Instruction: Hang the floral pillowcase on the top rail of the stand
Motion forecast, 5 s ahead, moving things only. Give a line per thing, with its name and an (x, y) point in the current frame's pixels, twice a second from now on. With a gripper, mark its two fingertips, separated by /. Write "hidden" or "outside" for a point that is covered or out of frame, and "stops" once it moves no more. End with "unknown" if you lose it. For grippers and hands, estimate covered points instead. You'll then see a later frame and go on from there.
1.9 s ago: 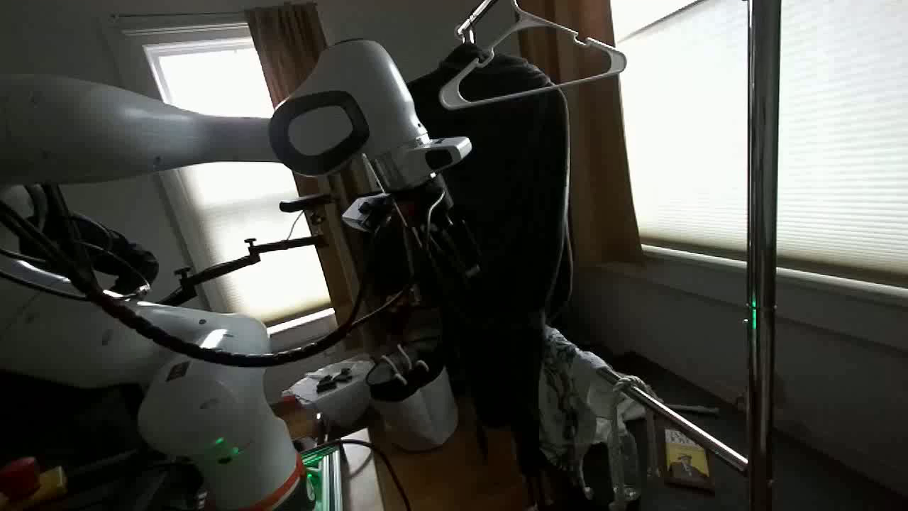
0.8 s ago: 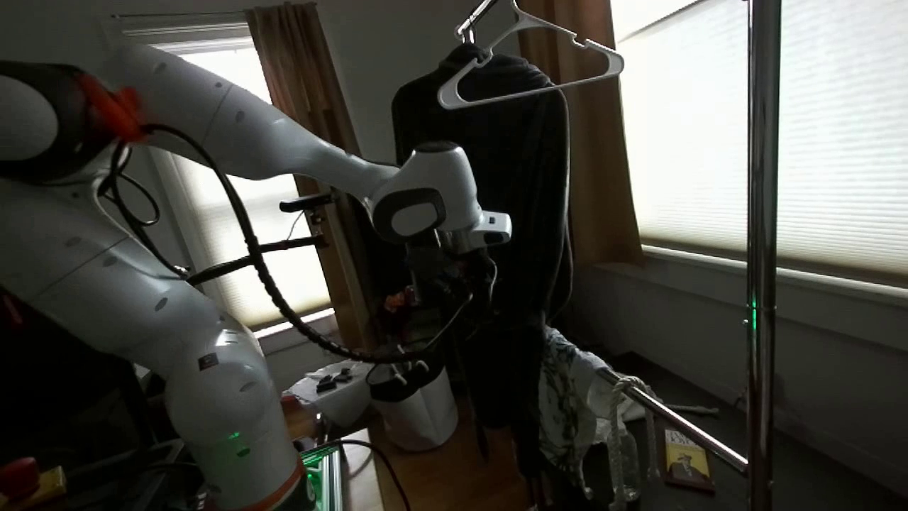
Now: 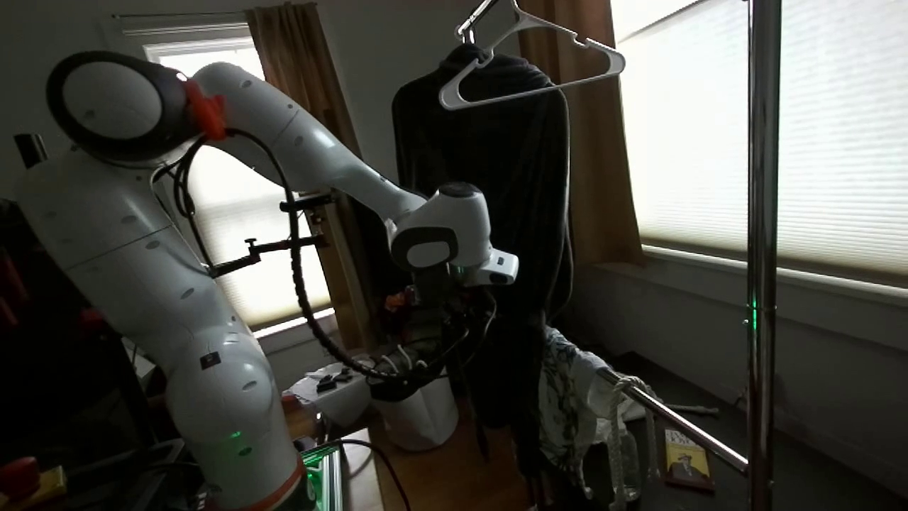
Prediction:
gripper: (492, 349)/(470, 325) (471, 388)/(452, 362) (478, 389)/(458, 364) (458, 420)/(441, 394) (455, 441)/(440, 414) (498, 408)/(480, 387) (503, 403)/(486, 383) (512, 425)/(497, 403) (530, 435)/(518, 412) (540, 450)/(530, 424) (544, 458)/(540, 443)

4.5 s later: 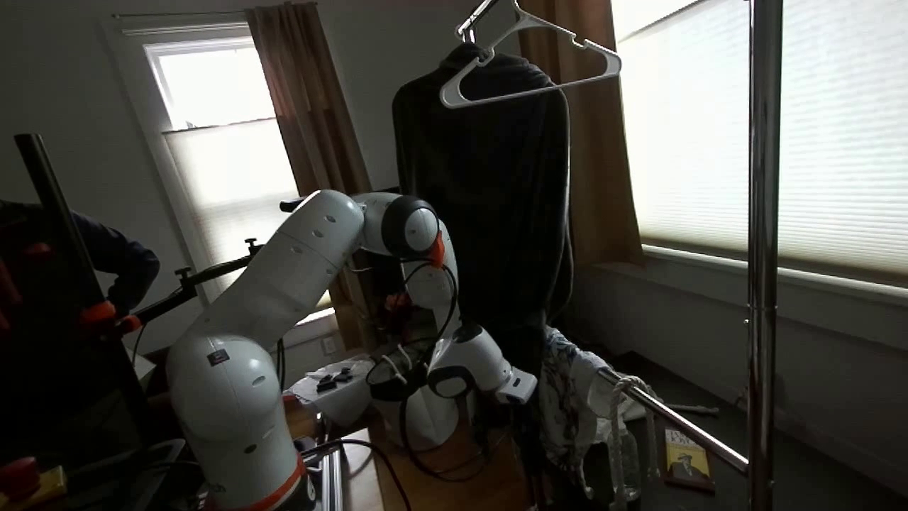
floral pillowcase: (575, 402) (574, 402) (572, 403) (568, 405) (558, 409) (557, 404) (562, 394) (574, 383) (587, 344) (597, 326) (615, 285)
gripper: (541, 452)/(531, 426) (544, 458)/(540, 443) (549, 442)/(549, 441) (513, 400)/(513, 399) (498, 361)/(498, 361) (517, 346)/(517, 346) (549, 302)/(549, 302) (553, 272)/(552, 271) (577, 206)/(577, 206) (572, 173)/(572, 172) (568, 36)/(569, 36)

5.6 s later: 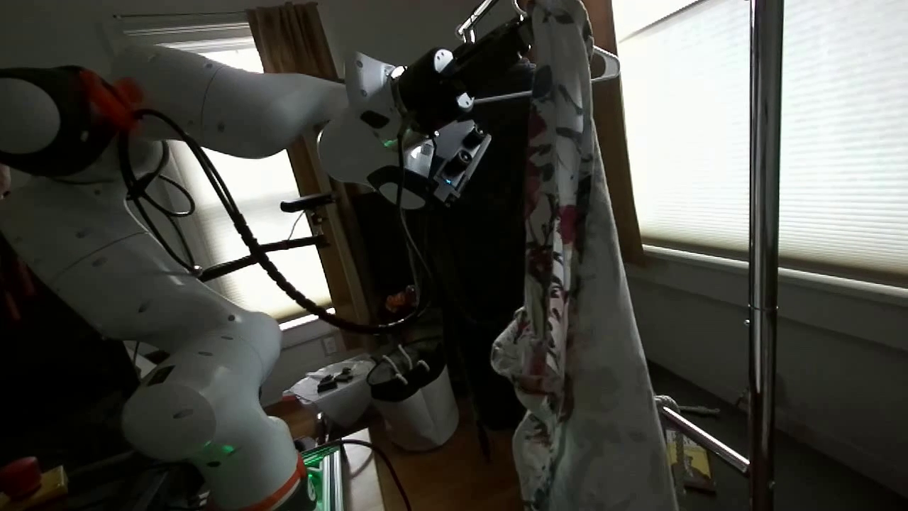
floral pillowcase: (586, 305) (638, 285) (614, 278) (633, 265) (660, 250) (711, 205) (766, 156) (730, 162) (769, 145) (810, 150) (841, 134)
gripper: (569, 3)/(569, 3) outside outside outside outside outside outside outside outside outside outside

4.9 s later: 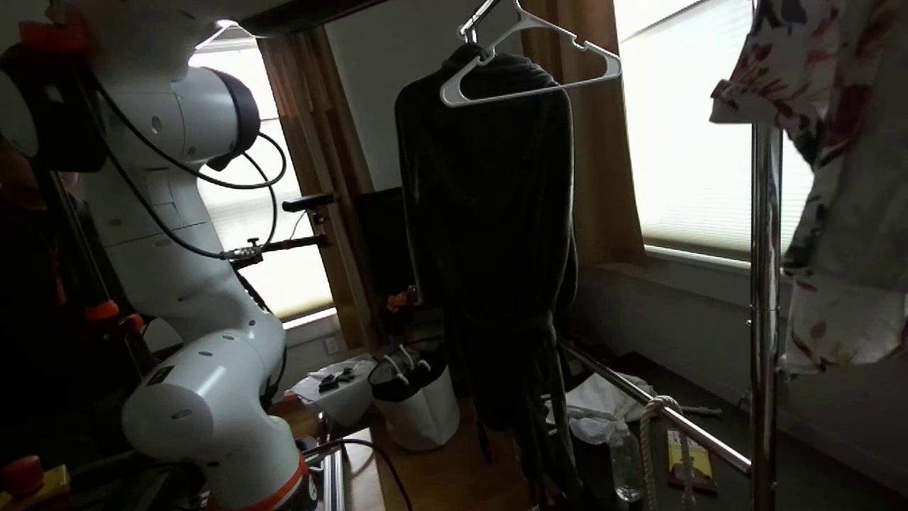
floral pillowcase: (840, 156) (845, 74) (852, 97) (858, 129) (871, 145) (886, 159) hidden (860, 157) (901, 213) (790, 90) (769, 71)

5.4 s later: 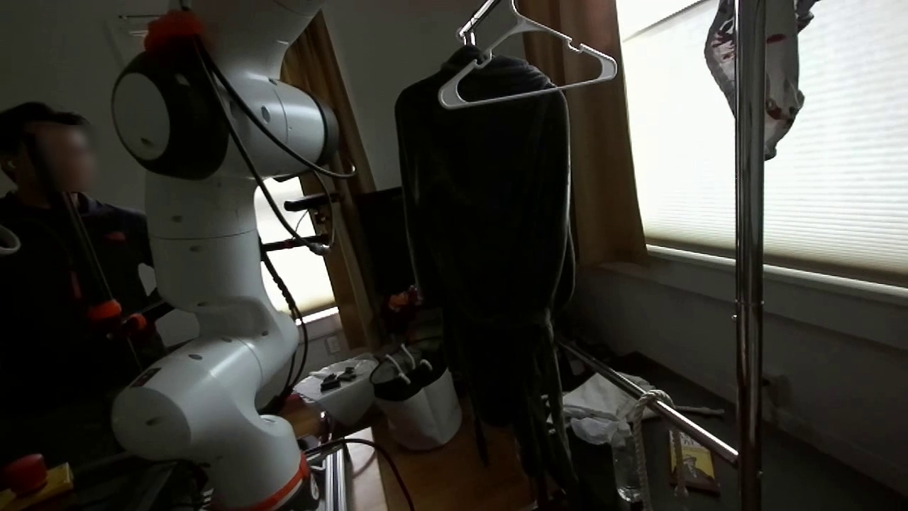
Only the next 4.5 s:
floral pillowcase: (756, 61) (762, 67) (769, 85) (780, 102) (786, 114) (744, 87) (702, 65) (674, 60) (649, 60) (624, 60)
gripper: outside outside outside outside outside outside (548, 55)/(547, 56) (540, 74)/(540, 76) (547, 85)/(546, 86) (539, 115)/(538, 116)

